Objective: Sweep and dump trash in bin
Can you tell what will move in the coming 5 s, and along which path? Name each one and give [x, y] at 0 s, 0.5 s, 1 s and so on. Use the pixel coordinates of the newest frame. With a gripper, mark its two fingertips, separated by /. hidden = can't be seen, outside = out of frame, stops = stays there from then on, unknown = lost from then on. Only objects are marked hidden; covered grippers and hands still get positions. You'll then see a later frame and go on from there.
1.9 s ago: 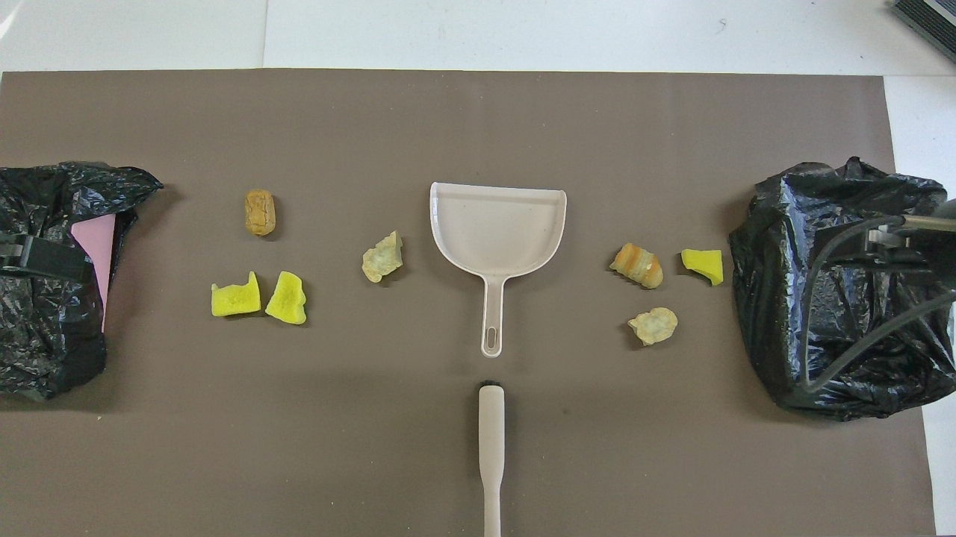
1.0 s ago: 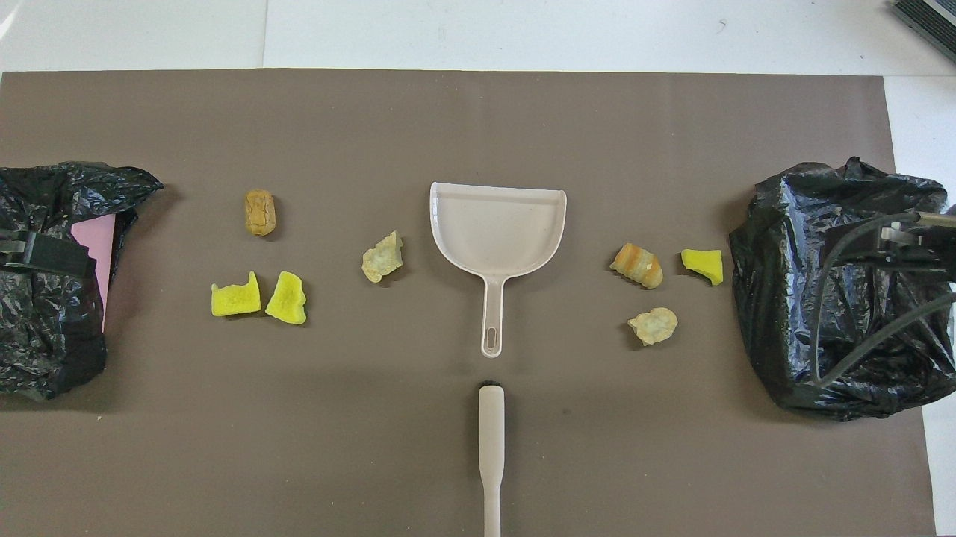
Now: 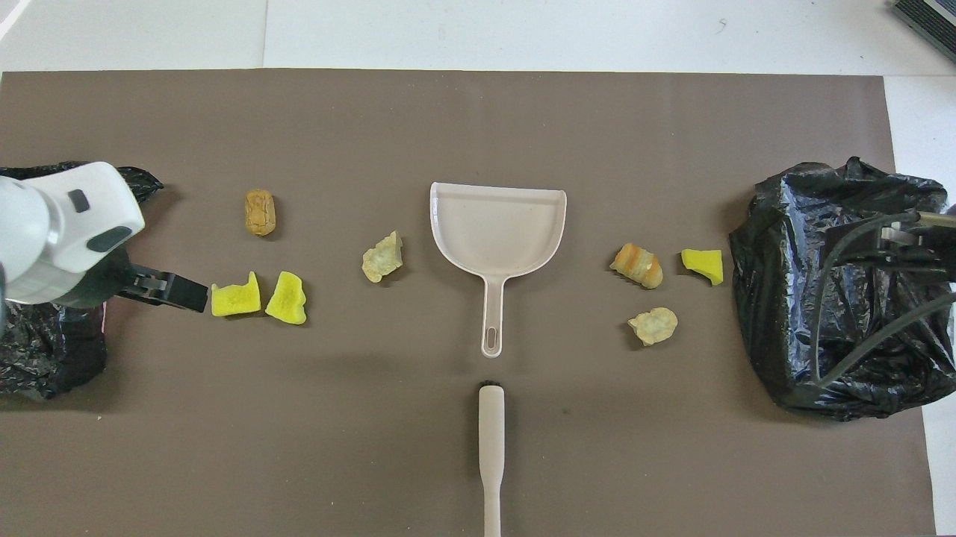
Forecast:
beige hand brush: [491, 462] [491, 462] [491, 462] [491, 462] [491, 462] [493, 464] [496, 467] [497, 468] [438, 457] [376, 429] [354, 415]
robot's left gripper: [221, 310]/[153, 294] [333, 374]/[273, 339] [449, 438]/[384, 406] [516, 493]/[454, 469] [515, 508]/[458, 486] [523, 511]/[468, 495] [514, 509]/[474, 498] [489, 509]/[473, 507] [439, 490]/[422, 493] [397, 456]/[381, 461] [349, 412]/[334, 421]
robot's right gripper: [919, 273]/[828, 257] [919, 273]/[828, 257] [919, 273]/[828, 257] [919, 273]/[828, 257] [922, 280]/[831, 264] [839, 244]/[754, 233] [662, 237]/[592, 224] [550, 271]/[489, 259] [509, 292]/[454, 280] [515, 306]/[461, 296] [503, 301]/[482, 298]

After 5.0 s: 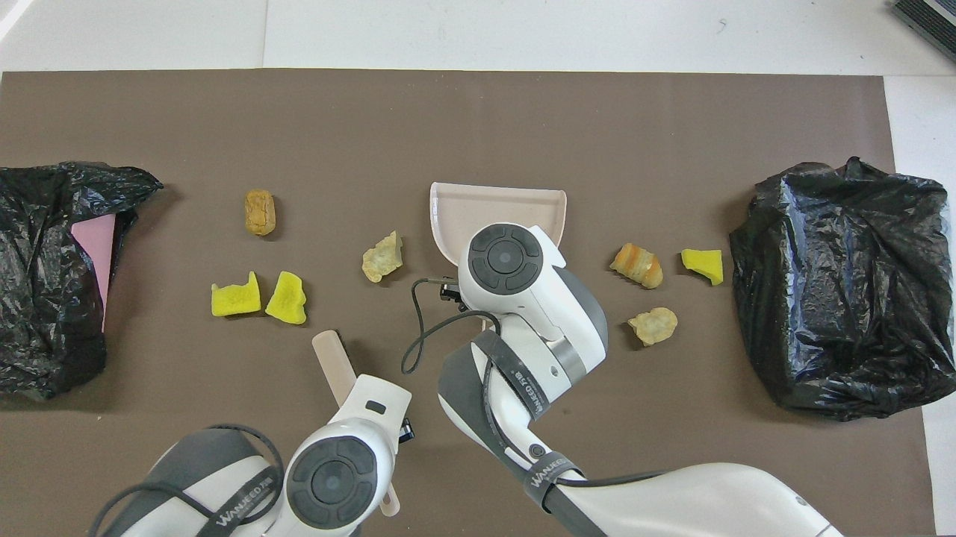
beige dustpan: [497, 242] [493, 234] [490, 227] [499, 231] [514, 243] [523, 263] [528, 278] stops
beige hand brush: [354, 415] [271, 373] [199, 337] [225, 312] [283, 305] [343, 304] [321, 269] [290, 245] [254, 212] [255, 227] [231, 207]
brown bread nugget: [260, 212] [260, 212] [260, 212] [263, 210] [284, 193] [286, 193] [283, 193] [282, 193] [285, 196] [296, 206] [296, 205]
notched yellow sponge scrap: [236, 297] [236, 297] [236, 297] [249, 291] [310, 284] [378, 285] [363, 259] [335, 240] [312, 236] [321, 245] [321, 245]
yellow sponge wedge: [287, 298] [287, 298] [287, 298] [291, 300] [329, 310] [373, 328] [386, 336] stops
pale bread piece with golden crust: [382, 258] [382, 258] [382, 258] [382, 258] [382, 258] [399, 255] stops
robot's left gripper: [346, 410]/[331, 419] [277, 379]/[262, 387] [219, 357]/[203, 363] [235, 334]/[220, 337] [293, 324]/[278, 324] [360, 338]/[345, 335] [324, 298]/[308, 296] [243, 250]/[227, 246] [255, 246]/[240, 242] [249, 252]/[233, 248] [216, 228]/[200, 223]
robot's right gripper: [501, 300]/[483, 298] [505, 293]/[486, 291] [513, 288]/[494, 291] [564, 269]/[551, 282] [589, 255]/[582, 273] [590, 257]/[589, 276] [596, 259]/[597, 278] stops

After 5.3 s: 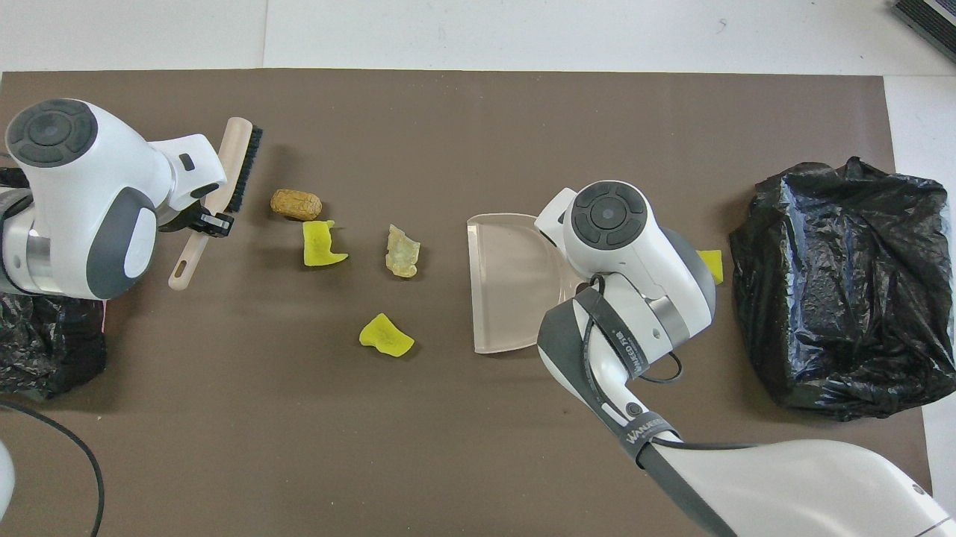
beige hand brush: [220, 197] [312, 280] [393, 314] [454, 343] [464, 362] [381, 418] [375, 418] [428, 373] [477, 349] [479, 354] [459, 381]
brown bread nugget: [296, 204] [360, 230] [445, 258] [496, 271] [506, 273] [505, 276] [505, 276] [505, 276] [516, 274] stops
notched yellow sponge scrap: [321, 245] [358, 274] [442, 305] [499, 329] [510, 326] [491, 319] [491, 319] [502, 318] [527, 315] stops
yellow sponge wedge: [385, 336] [385, 336] [390, 355] hidden hidden [388, 354] [388, 353] [440, 322] [498, 304] [499, 304] [480, 303]
pale bread piece with golden crust: [402, 252] [402, 252] [474, 264] [525, 280] [533, 280] [533, 280] [533, 280] [533, 280] [543, 278] [551, 275] [550, 274]
robot's left gripper: [233, 252]/[218, 247] [309, 308]/[294, 303] [408, 346]/[393, 340] [481, 379]/[465, 377] [450, 409]/[434, 410] [403, 442]/[387, 448] [397, 439]/[382, 446] [438, 382]/[424, 387] [497, 377]/[482, 376] [491, 374]/[475, 374] [478, 405]/[462, 409]

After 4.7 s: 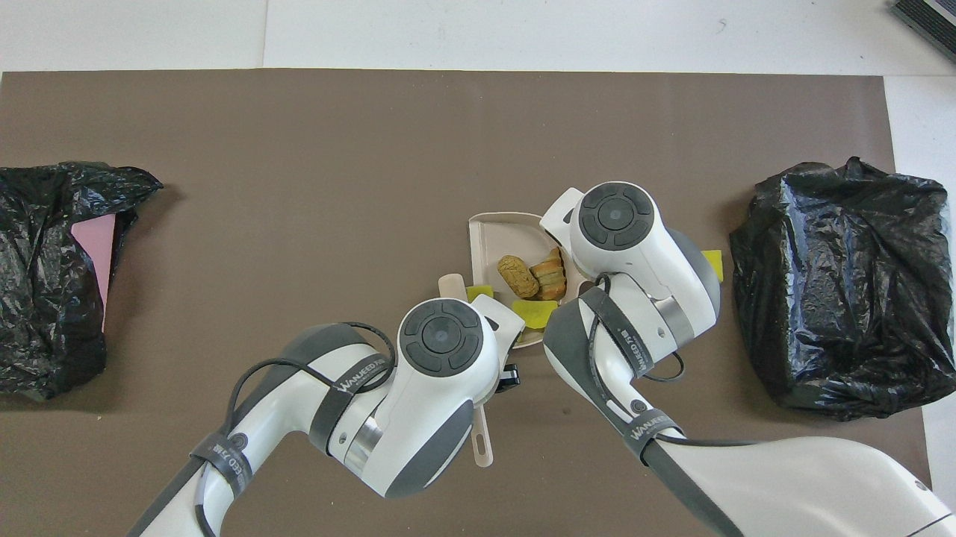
beige dustpan: [529, 280] [530, 279] [530, 279] [531, 279] [533, 278] [533, 277] [566, 255] [664, 246] [776, 251] [884, 271] [926, 281]
beige hand brush: [466, 362] [453, 399] [431, 370] [450, 370] [479, 379] [469, 386] [455, 424] [449, 434] stops
brown bread nugget: [518, 274] [518, 273] [518, 273] [520, 273] [523, 272] [523, 272] [553, 250] [650, 242] [759, 247] [863, 266] [904, 277]
notched yellow sponge scrap: [533, 313] [533, 313] [535, 313] [538, 312] [551, 305] [551, 304] [581, 283] [680, 278] [791, 285] [897, 305] [939, 313]
yellow sponge wedge: [480, 303] [480, 303] [480, 304] [494, 311] [516, 318] [515, 318] [544, 296] [640, 292] [749, 299] [856, 320] [899, 328]
pale bread piece with golden crust: [550, 274] [550, 273] [550, 273] [552, 272] [554, 266] [554, 265] [584, 244] [681, 235] [790, 238] [896, 255] [941, 265]
robot's left gripper: [483, 388]/[466, 391] [472, 426]/[456, 430] [446, 400]/[430, 401] [458, 399]/[443, 395] [490, 407]/[475, 406] [488, 409]/[473, 412] [469, 447]/[453, 449] [455, 476]/[439, 478] [471, 459]/[415, 467] [434, 387]/[375, 397] [367, 314]/[306, 320]
robot's right gripper: [600, 261]/[602, 279] [601, 259]/[602, 277] [601, 258]/[603, 276] [602, 257]/[604, 275] [605, 255]/[608, 273] [605, 255]/[608, 272] [637, 234]/[639, 252] [740, 218]/[742, 238] [873, 227]/[877, 249] outside outside

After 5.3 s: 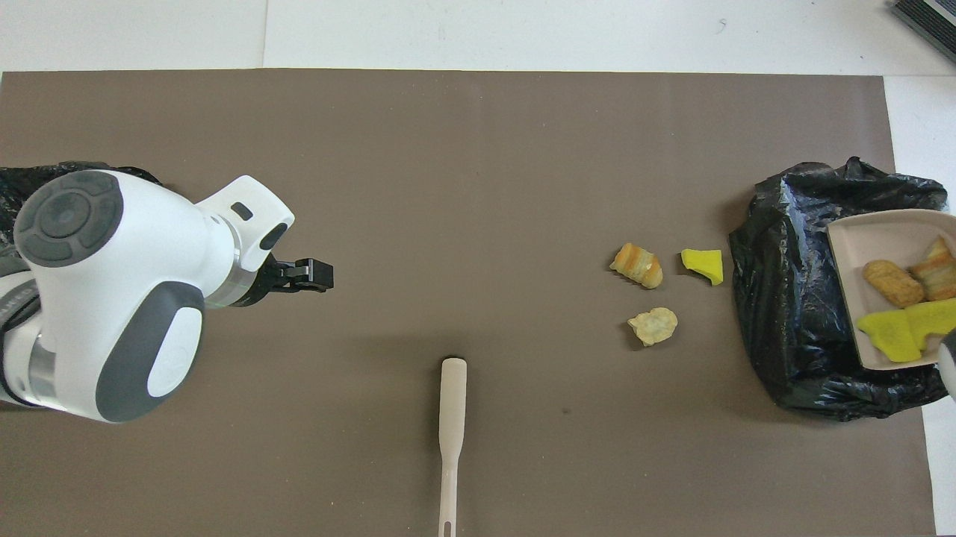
beige dustpan: [920, 286] [917, 291] [945, 285] [930, 252] [844, 200] [710, 162] [611, 153] [528, 163] [473, 192] [454, 207] [454, 207]
brown bread nugget: [893, 283] [820, 303] [810, 306] [810, 306] hidden [810, 306] stops
notched yellow sponge scrap: [932, 319] [880, 325] [870, 309] [869, 306] hidden [868, 304] stops
yellow sponge wedge: [890, 334] [841, 349] [832, 352] [832, 352] hidden [832, 352] stops
pale bread piece with golden crust: [935, 272] [850, 285] [834, 288] [834, 288] hidden [834, 288] stops
robot's left gripper: [323, 283]/[258, 288] [220, 256]/[153, 260] [150, 245]/[76, 248] [121, 245]/[41, 247] [117, 262]/[37, 260] [108, 271]/[25, 268] [106, 269]/[22, 265] [101, 252]/[16, 248] [98, 247]/[13, 242] [105, 245]/[20, 240] [119, 244]/[37, 240]
robot's right gripper: outside outside outside outside outside [816, 159]/[799, 181] [656, 199]/[634, 207] [531, 226]/[510, 225] [468, 248]/[450, 245] [450, 264]/[432, 261] [461, 262]/[422, 256]

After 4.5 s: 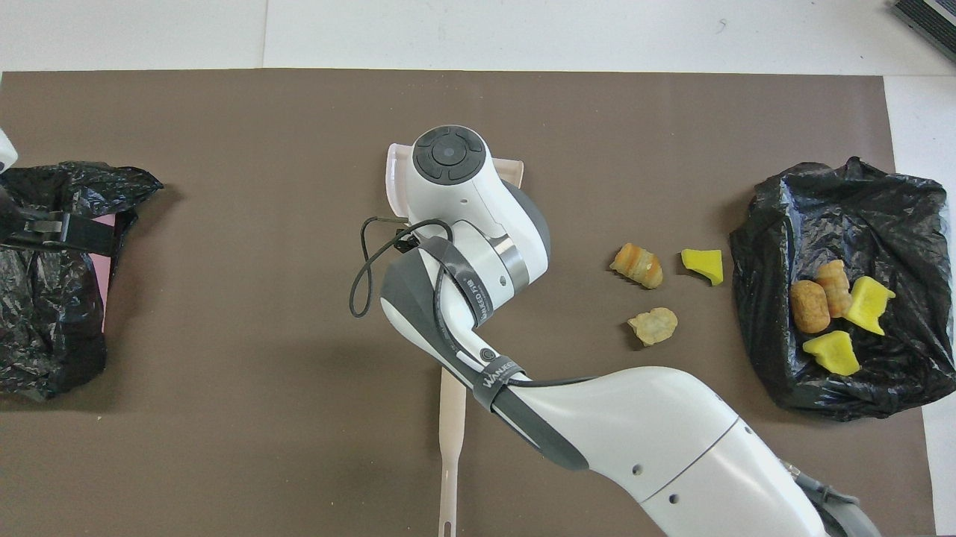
beige dustpan: [454, 207] [454, 207] [454, 207] [454, 207] [454, 207] [453, 207] [450, 201] [415, 194] [375, 204] [409, 265] [449, 291]
beige hand brush: [451, 440] [451, 440] [451, 440] [451, 440] [451, 440] [451, 440] [452, 441] [483, 434] [546, 412] [655, 348] [732, 303]
robot's left gripper: [106, 245]/[21, 240] [120, 244]/[39, 239] [196, 227]/[125, 218] [316, 226]/[258, 210] [430, 242]/[377, 222] [461, 273]/[420, 259] [441, 274]/[424, 269] [384, 246]/[366, 237] [298, 251]/[288, 234] [313, 286]/[310, 266] [377, 315]/[374, 295]
robot's right gripper: [450, 264]/[432, 262] [462, 262]/[420, 255] [483, 323]/[423, 318] [476, 458]/[420, 453] [479, 482]/[430, 475] [470, 502]/[423, 498] [457, 503]/[439, 501] [466, 506]/[450, 505] [549, 478]/[532, 476] [665, 404]/[647, 404] [773, 349]/[754, 351]

